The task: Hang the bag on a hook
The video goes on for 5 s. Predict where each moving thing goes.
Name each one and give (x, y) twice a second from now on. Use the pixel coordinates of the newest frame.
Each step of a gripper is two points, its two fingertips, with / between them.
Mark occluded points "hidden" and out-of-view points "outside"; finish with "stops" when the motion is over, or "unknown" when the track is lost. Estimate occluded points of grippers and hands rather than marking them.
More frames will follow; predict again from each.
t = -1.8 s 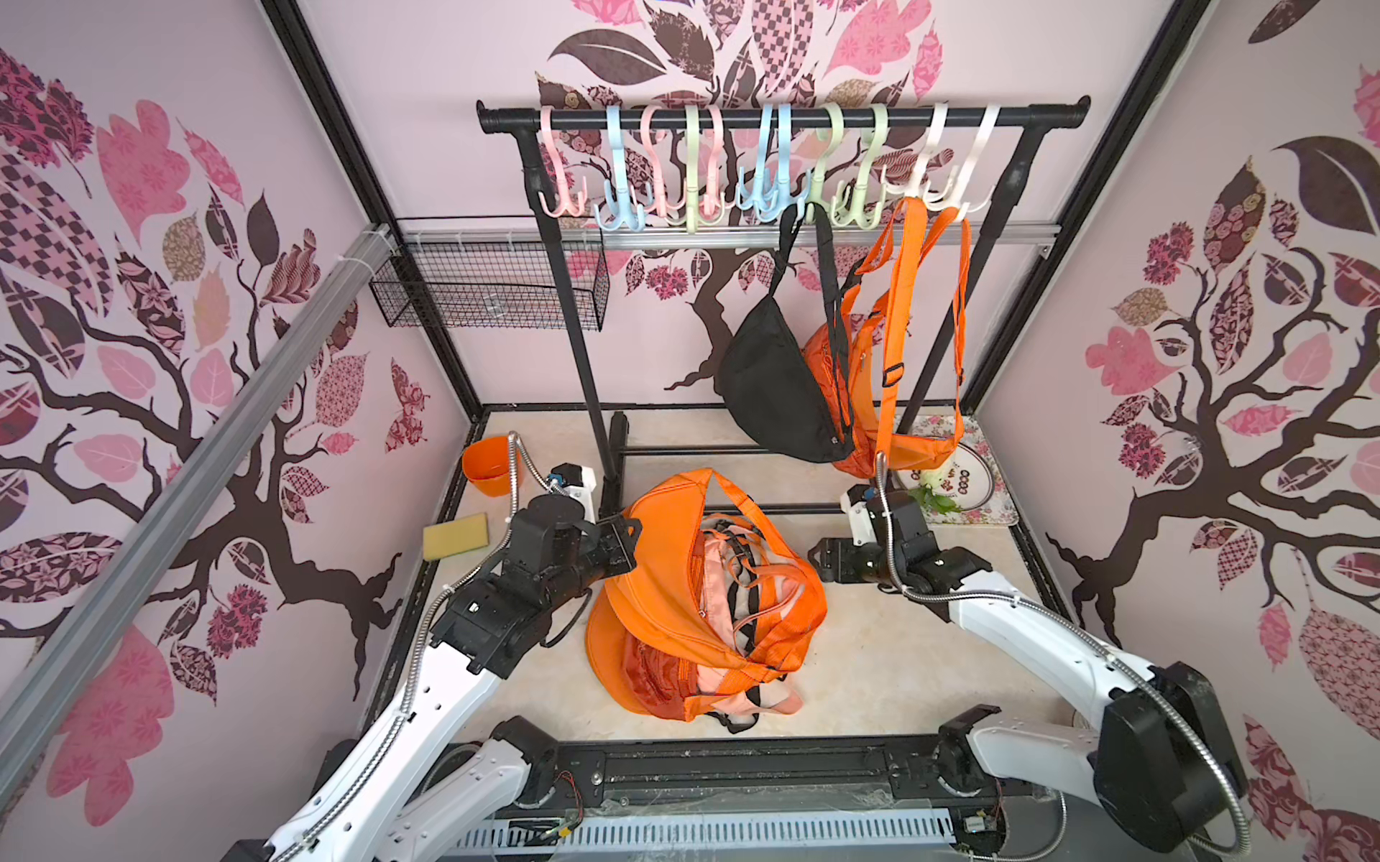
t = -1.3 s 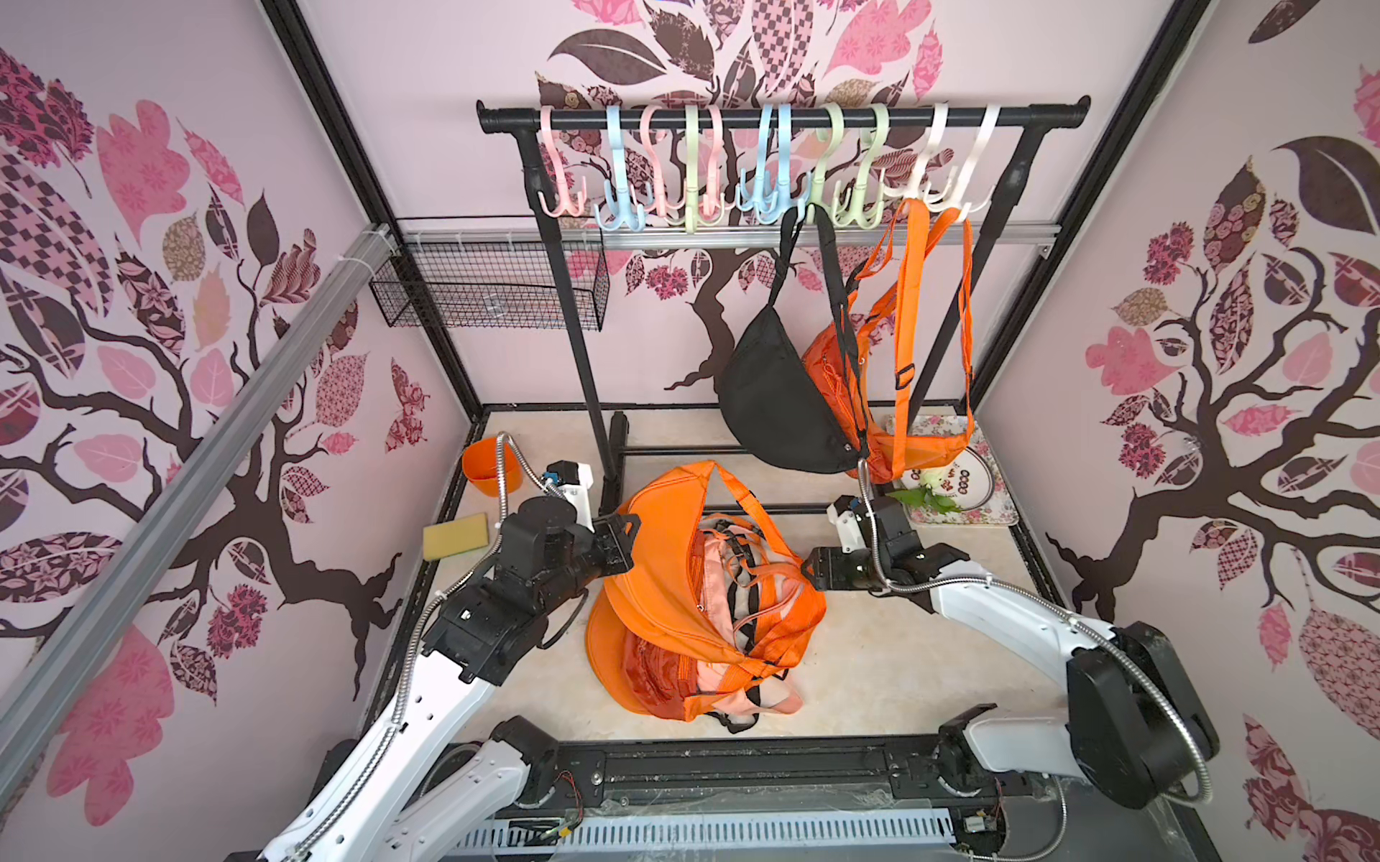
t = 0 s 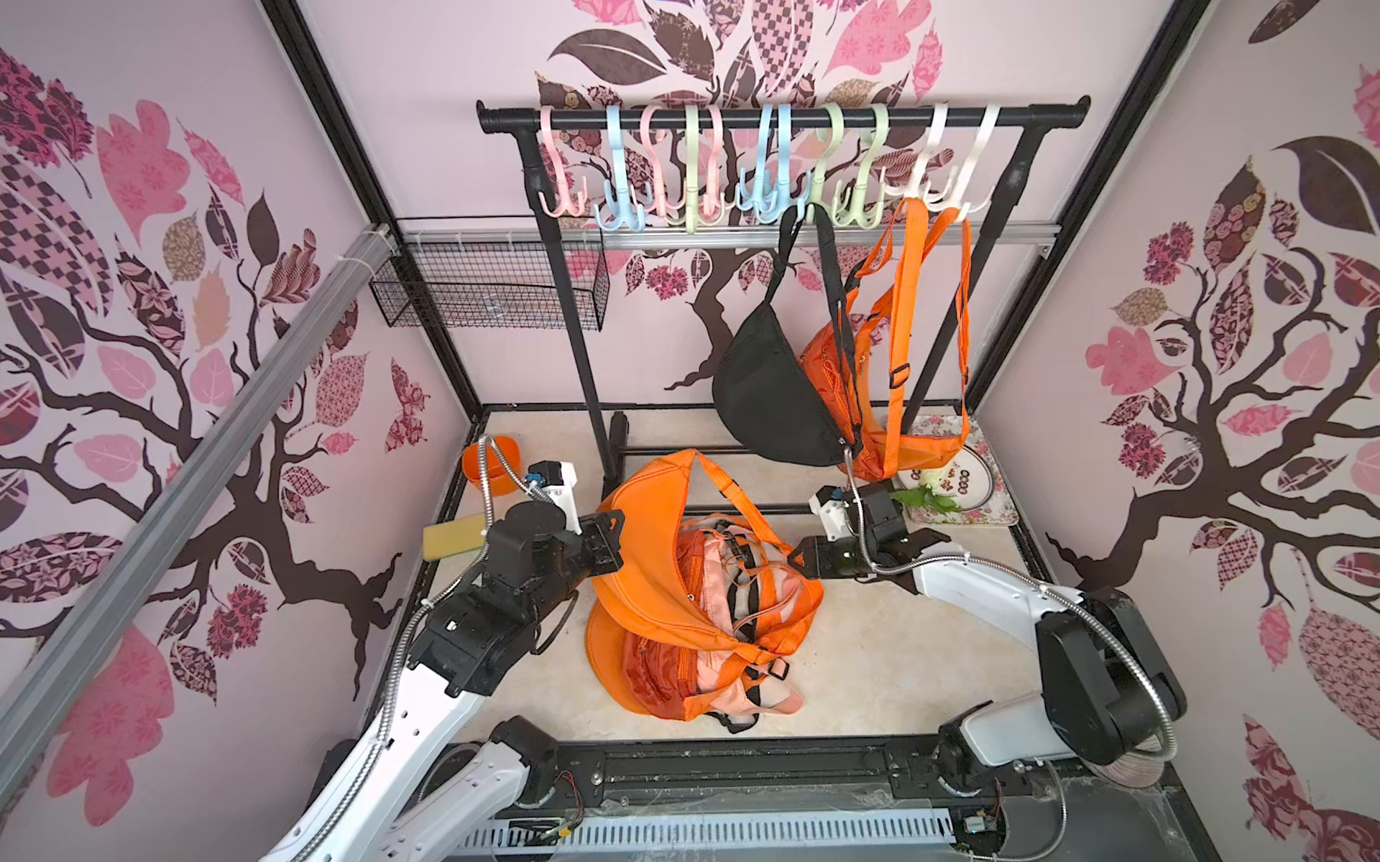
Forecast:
orange crescent shoulder bag: (666, 567) (666, 565) (661, 541) (646, 479) (619, 421) (579, 376) (528, 319) (584, 323) (547, 299) (564, 311) (588, 347)
left gripper: (623, 511)/(619, 522) (619, 509)/(615, 522) (608, 498)/(608, 508) (577, 471)/(584, 475) (546, 440)/(554, 445) (515, 403)/(524, 407) (468, 336)/(479, 340) (554, 315)/(563, 319) (513, 296)/(522, 300) (530, 298)/(539, 303) (554, 328)/(562, 332)
right gripper: (787, 556)/(793, 569) (793, 567)/(800, 575) (811, 528)/(815, 537) (820, 396)/(824, 405) (796, 264)/(800, 272) (747, 211)/(751, 220) (722, 200)/(722, 211) (690, 235)/(694, 244) (701, 215)/(702, 225) (696, 247)/(696, 258) (693, 288)/(693, 298)

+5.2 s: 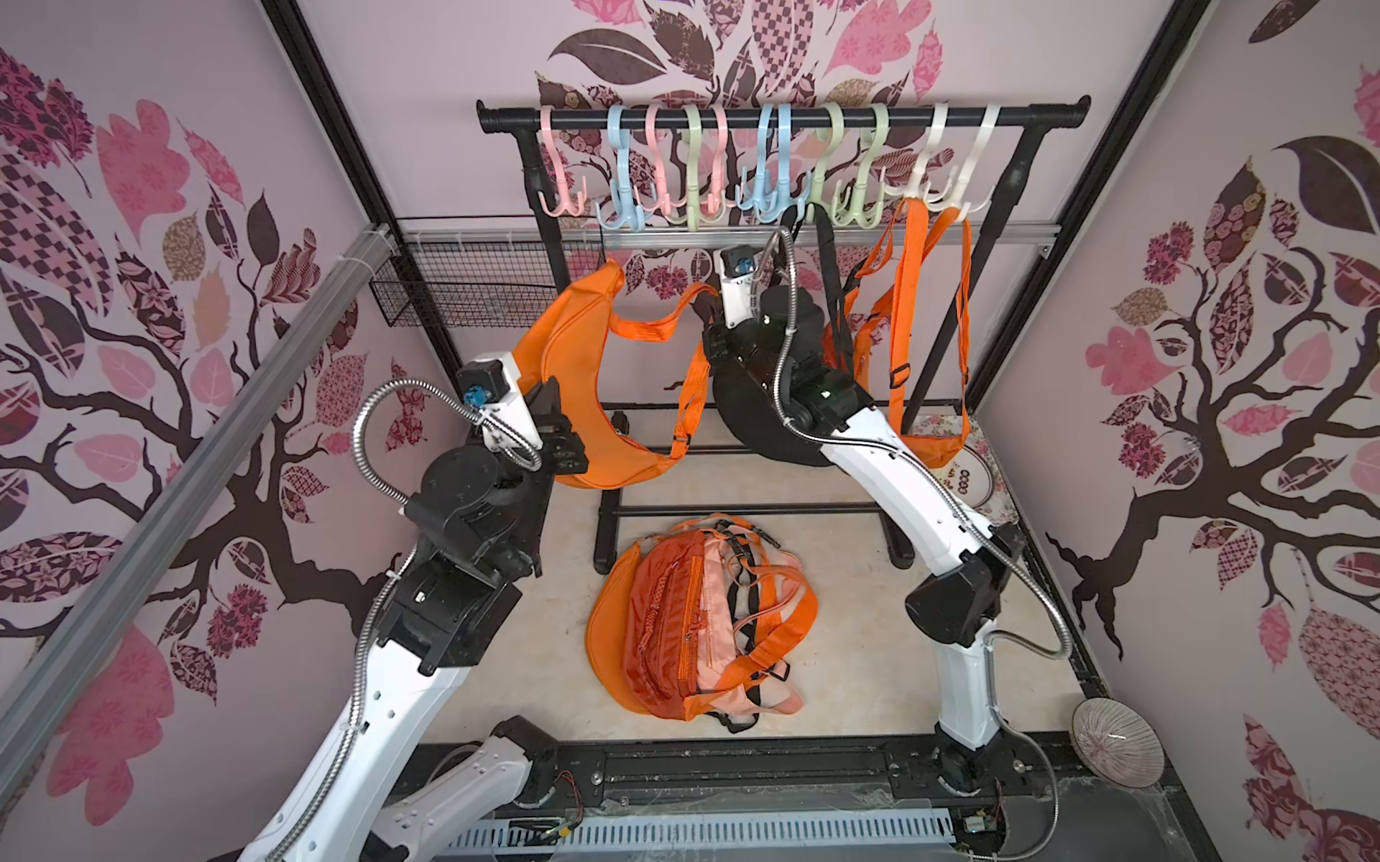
orange crescent shoulder bag: (586, 388) (774, 440) (763, 500) (758, 504) (764, 501) (717, 463) (728, 418) (701, 392) (698, 395) stops
left gripper: (548, 377)/(556, 381) (619, 412)/(658, 420) (714, 418)/(740, 409) (742, 405)/(768, 394) (740, 371)/(753, 374) (698, 305)/(707, 311) (653, 234)/(661, 238) (652, 210)/(661, 214) (665, 228)/(674, 232) (662, 260)/(681, 263) (652, 293)/(680, 292)
right gripper: (701, 295)/(699, 306) (750, 287)/(750, 297) (748, 336)/(750, 347) (769, 330)/(769, 341) (778, 332)/(778, 342) (767, 309)/(767, 320) (762, 246)/(762, 257) (749, 213)/(747, 223) (724, 240)/(723, 250) (720, 282)/(727, 298) (726, 304)/(739, 327)

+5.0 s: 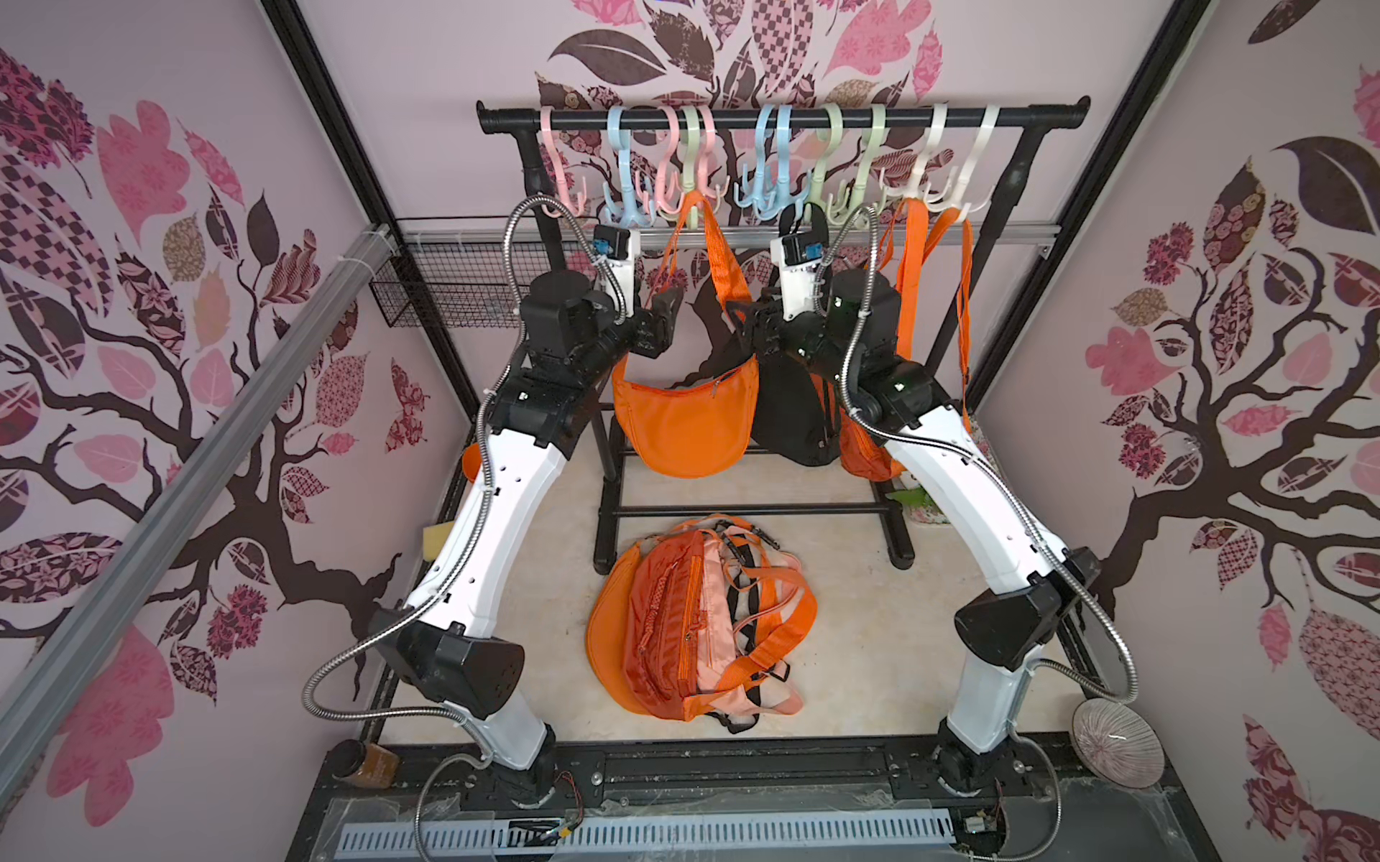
dark orange waist bag: (671, 618) (671, 618) (671, 618) (671, 614) (671, 594) (671, 573) (667, 556) (659, 545) (651, 534) (623, 487) (579, 426)
left gripper: (653, 289)/(681, 289) (637, 363)/(660, 361) (634, 476)/(649, 489) (632, 563)/(640, 586) (635, 544)/(639, 563) (639, 524)/(637, 540) (634, 511)/(631, 523) (620, 506)/(620, 517) (605, 501)/(608, 510) (561, 487)/(569, 491) (526, 450)/(535, 454)
right gripper: (724, 302)/(737, 325) (748, 358)/(758, 381) (769, 468)/(775, 492) (785, 556)/(790, 580) (789, 557)/(794, 579) (792, 558)/(798, 578) (793, 555)/(799, 573) (792, 547)/(798, 561) (791, 538)/(796, 550) (803, 419)/(805, 430) (759, 275)/(760, 285)

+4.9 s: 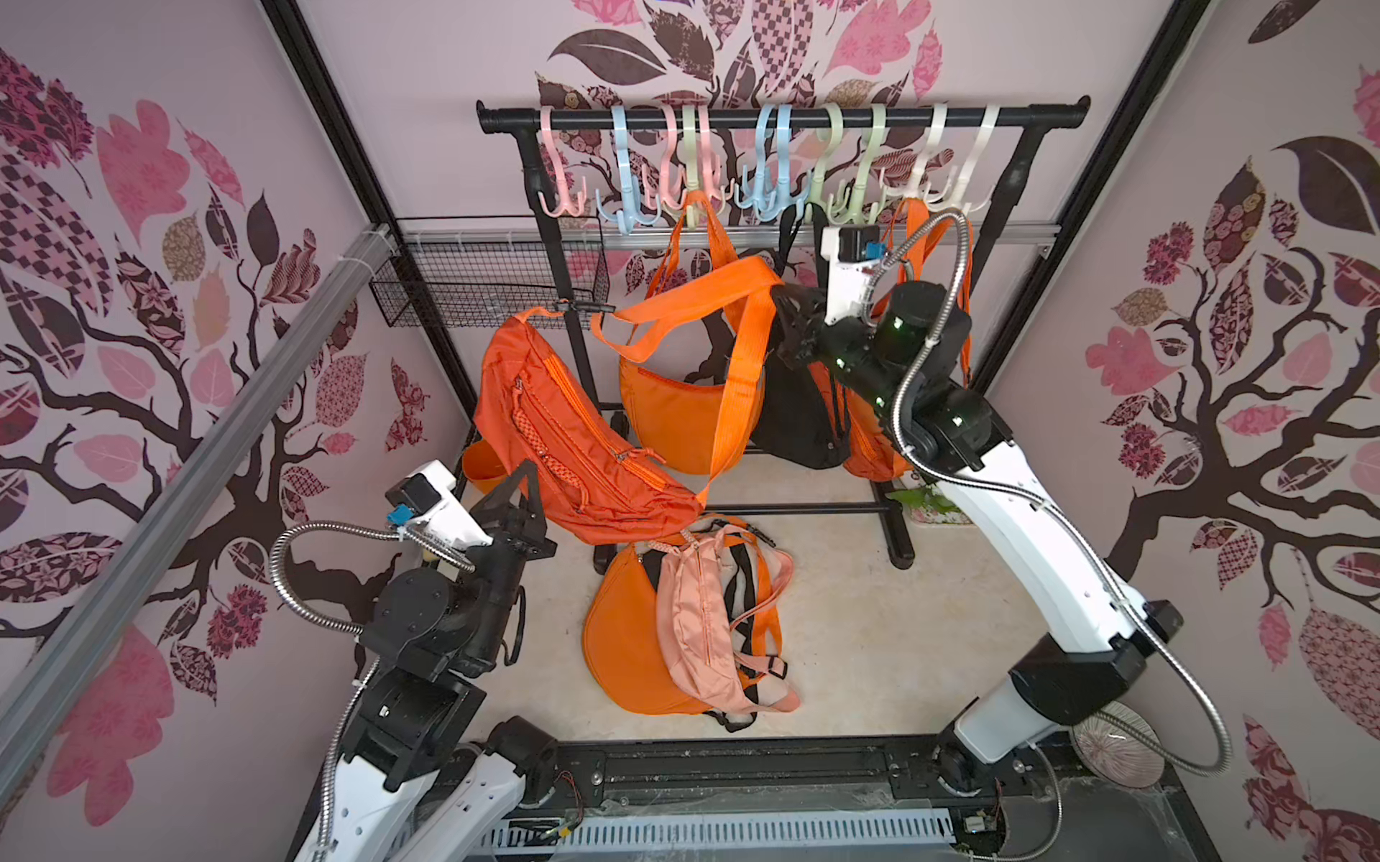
dark orange waist bag: (580, 435) (574, 388) (645, 424) (691, 469) (685, 480) (699, 465) (684, 483) (713, 468) (719, 467) (696, 480) (657, 483)
left gripper: (526, 459)/(535, 463) (528, 414)/(537, 418) (607, 419)/(622, 414) (674, 421)/(694, 410) (678, 410)/(698, 408) (677, 399)/(697, 409) (649, 386)/(671, 371) (687, 405)/(712, 390) (707, 404)/(731, 390) (678, 378)/(693, 374) (619, 349)/(629, 354)
right gripper: (772, 287)/(774, 297) (705, 226)/(705, 237) (681, 278)/(682, 290) (673, 319)/(675, 332) (697, 315)/(699, 328) (711, 310)/(711, 323) (712, 310)/(712, 323) (718, 302)/(718, 315) (721, 301)/(721, 314) (714, 311)/(714, 323) (692, 316)/(692, 327)

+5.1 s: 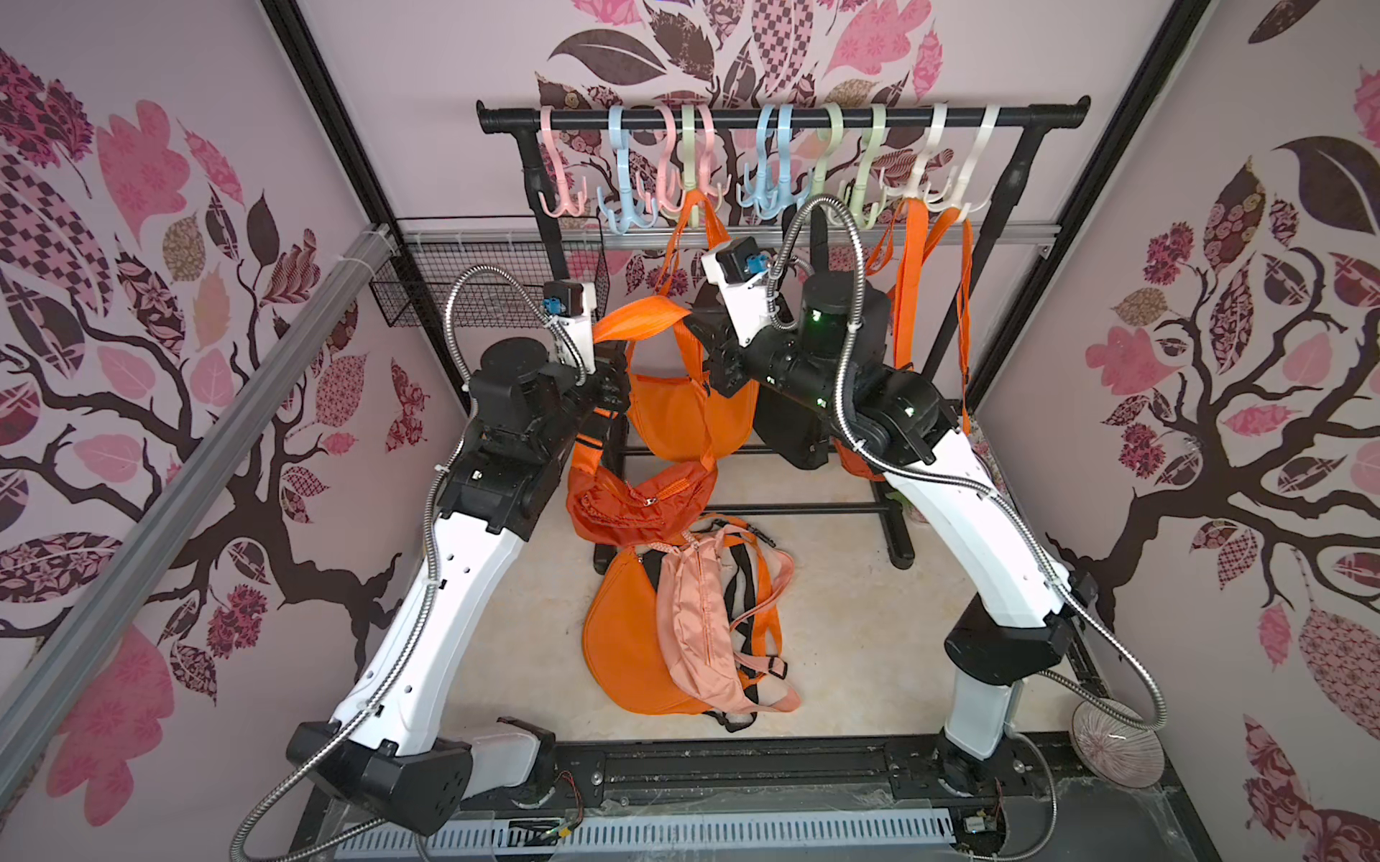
dark orange waist bag: (640, 483) (651, 416) (647, 384) (654, 382) (651, 379) (657, 390) (651, 401) (645, 417) (617, 467) (668, 489) (706, 544)
left gripper: (608, 340)/(619, 345) (591, 276)/(602, 280) (591, 231)/(602, 235) (596, 225)/(607, 229) (596, 217)/(607, 222) (607, 246)/(617, 251) (589, 272)/(598, 277) (562, 314)/(570, 321) (584, 346)/(591, 354) (617, 396)/(621, 406) (639, 463)/(645, 478)
right gripper: (686, 315)/(686, 325) (662, 263)/(662, 274) (660, 224)/(658, 235) (665, 226)/(658, 235) (667, 223)/(661, 231) (673, 243)/(669, 251) (686, 238)/(682, 246) (706, 283)/(703, 294) (728, 398)/(726, 409) (761, 404)/(761, 415) (767, 383)/(767, 394)

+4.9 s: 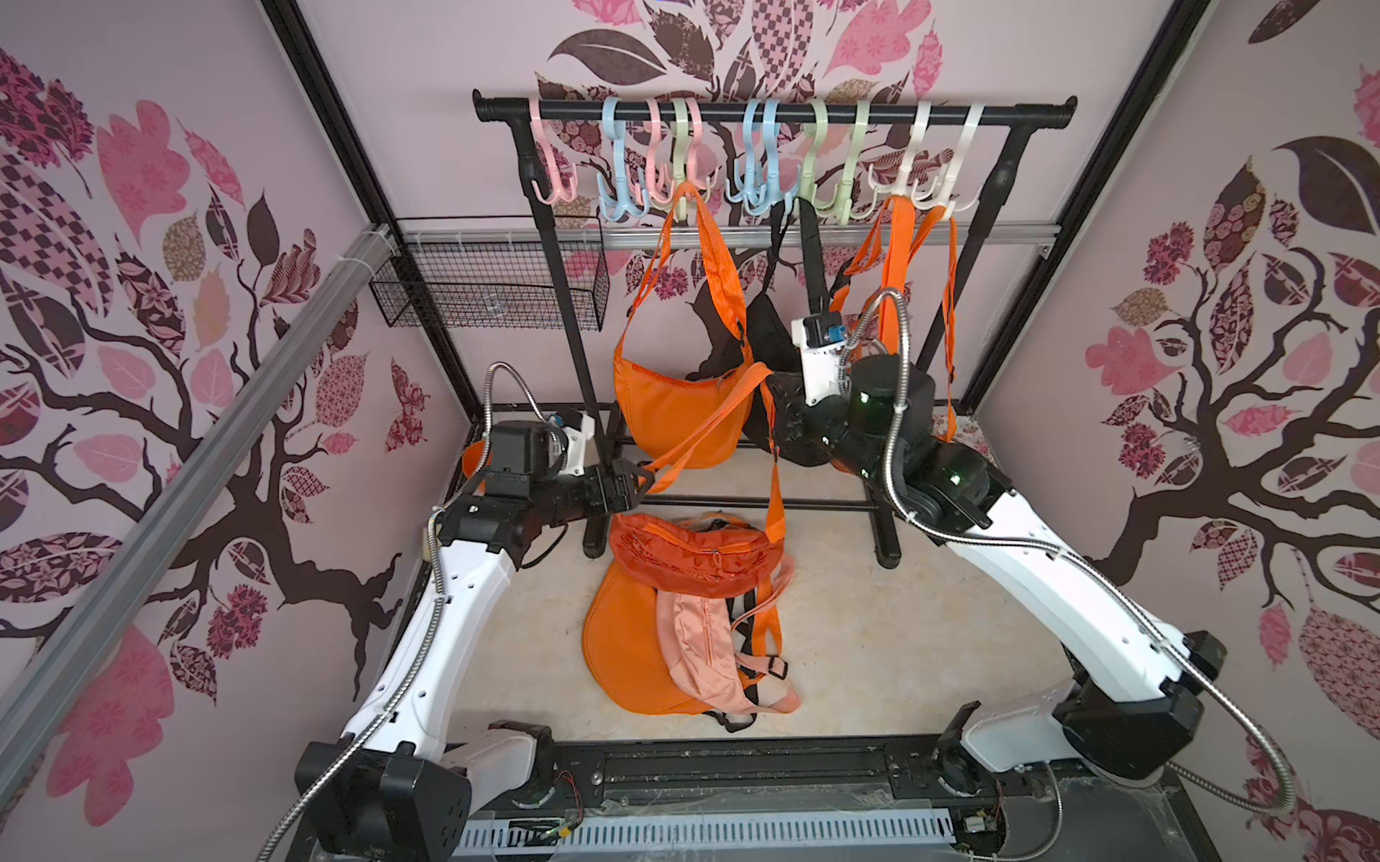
orange crescent shoulder bag: (684, 390) (687, 382) (686, 386) (686, 386) (692, 392) (672, 422) (663, 436) stops
dark orange waist bag: (699, 543) (736, 548) (747, 553) (744, 556) (747, 557) (748, 563) (749, 569) (753, 560) (758, 541) (764, 530) (703, 508)
black rack with hooks: (757, 317) (757, 317) (757, 317) (757, 317) (757, 326) (741, 341) (728, 350) stops
left gripper: (649, 463)/(653, 476) (600, 462)/(610, 484) (588, 408)/(598, 439) (587, 357)/(601, 384) (589, 372)/(602, 390) (574, 400)/(585, 415) (561, 418)/(574, 434) (615, 438)/(632, 454) (705, 463)/(729, 479) (743, 469)/(762, 481) (651, 415)/(662, 421)
right gripper: (770, 375)/(770, 386) (757, 414)/(757, 425) (767, 452)/(767, 462) (774, 476)/(774, 486) (778, 478)/(778, 489) (778, 478)/(778, 489) (775, 477)/(775, 488) (778, 455)/(777, 465) (783, 418)/(782, 429) (788, 388)/(786, 399) (744, 352)/(743, 363)

